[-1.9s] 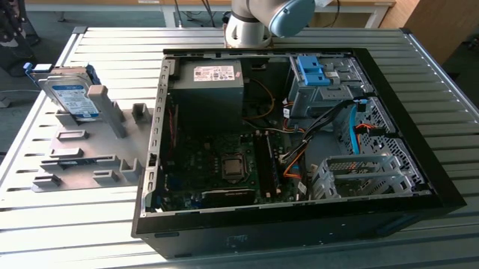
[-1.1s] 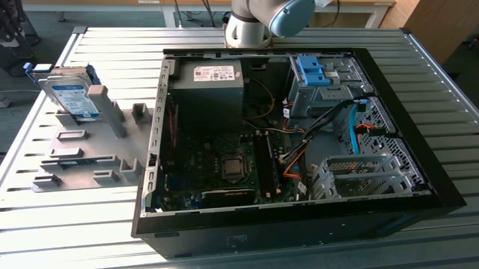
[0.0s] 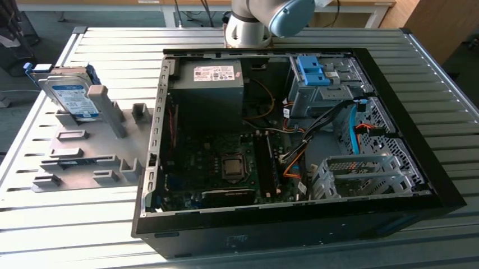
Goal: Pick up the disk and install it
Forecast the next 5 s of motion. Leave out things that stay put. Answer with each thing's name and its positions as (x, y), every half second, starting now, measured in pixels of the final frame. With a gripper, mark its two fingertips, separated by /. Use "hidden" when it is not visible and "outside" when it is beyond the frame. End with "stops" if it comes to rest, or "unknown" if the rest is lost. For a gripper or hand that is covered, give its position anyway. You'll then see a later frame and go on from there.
gripper: (31, 57)/(31, 57) (29, 58)/(29, 58) (31, 60)/(31, 60) (33, 61)/(33, 61) (35, 57)/(34, 61) (36, 54)/(32, 64) (37, 50)/(30, 66) (37, 50)/(30, 67) (39, 51)/(31, 68) stops

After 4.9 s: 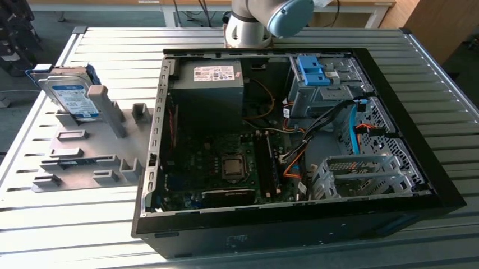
gripper: (40, 52)/(31, 70) (40, 53)/(31, 70) (41, 53)/(31, 71) (43, 55)/(33, 74) (45, 57)/(35, 77) (46, 59)/(36, 79) (47, 59)/(37, 78) (48, 59)/(38, 78) (49, 60)/(39, 79) stops

